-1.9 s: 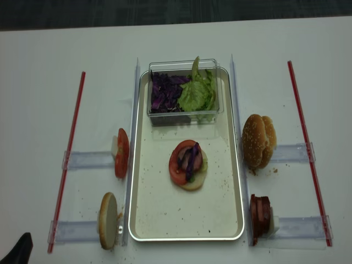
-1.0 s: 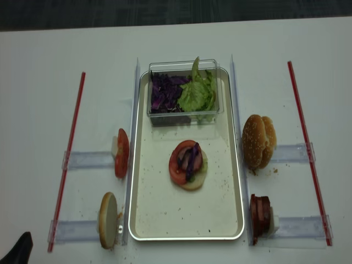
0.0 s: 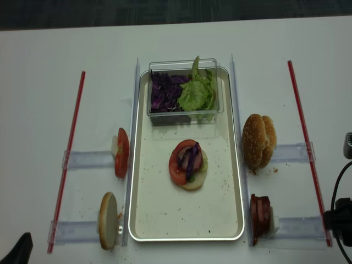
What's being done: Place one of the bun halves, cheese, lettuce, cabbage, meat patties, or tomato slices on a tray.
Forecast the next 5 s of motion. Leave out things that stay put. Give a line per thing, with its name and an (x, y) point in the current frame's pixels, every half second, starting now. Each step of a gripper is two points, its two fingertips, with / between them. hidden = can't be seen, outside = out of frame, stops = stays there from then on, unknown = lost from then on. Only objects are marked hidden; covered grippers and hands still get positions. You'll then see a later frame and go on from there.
right gripper: (335, 237)/(348, 245) (333, 236)/(347, 242) (324, 175)/(342, 174) (306, 127)/(339, 124) (295, 112)/(326, 109) (282, 115)/(311, 113) (263, 121)/(291, 118) (242, 130)/(270, 123) (240, 139)/(268, 133) (239, 146)/(266, 140) (245, 145)/(262, 141)

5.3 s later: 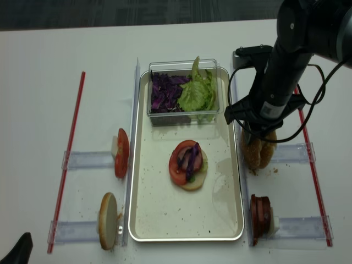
sesame bun top: (251, 142) (253, 136) (243, 131) (215, 123) (182, 112) (181, 121) (183, 138) (184, 146) (185, 151) (186, 152) (186, 155)
right gripper: (248, 145)/(260, 141) (250, 139)/(261, 135) (240, 135)/(251, 130) (214, 127)/(226, 125) (183, 114)/(197, 114) (182, 123)/(196, 123) (183, 137)/(196, 137) (184, 145)/(198, 144) (186, 150)/(199, 149) (187, 151)/(200, 149) (187, 154)/(201, 152)

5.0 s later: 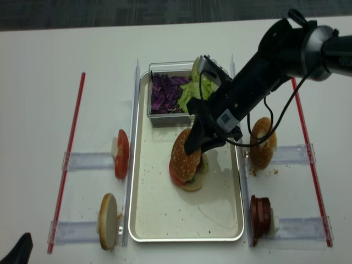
sesame bun top: (186, 155) (188, 156) (191, 159) (192, 160) stops
right gripper: (187, 153)/(200, 152) (187, 155)/(205, 155) (186, 159)/(210, 164) (187, 157)/(212, 164) (192, 150)/(215, 157) (195, 137)/(219, 142) (198, 120)/(223, 124) (213, 107)/(238, 108) (271, 102)/(288, 98) (291, 93)/(307, 89) (330, 85)/(351, 82)

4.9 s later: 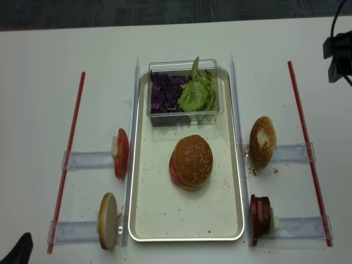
right gripper: (331, 82)/(351, 79) (329, 101)/(351, 99) (336, 171)/(351, 174) (349, 226)/(351, 230) outside outside outside outside outside outside outside

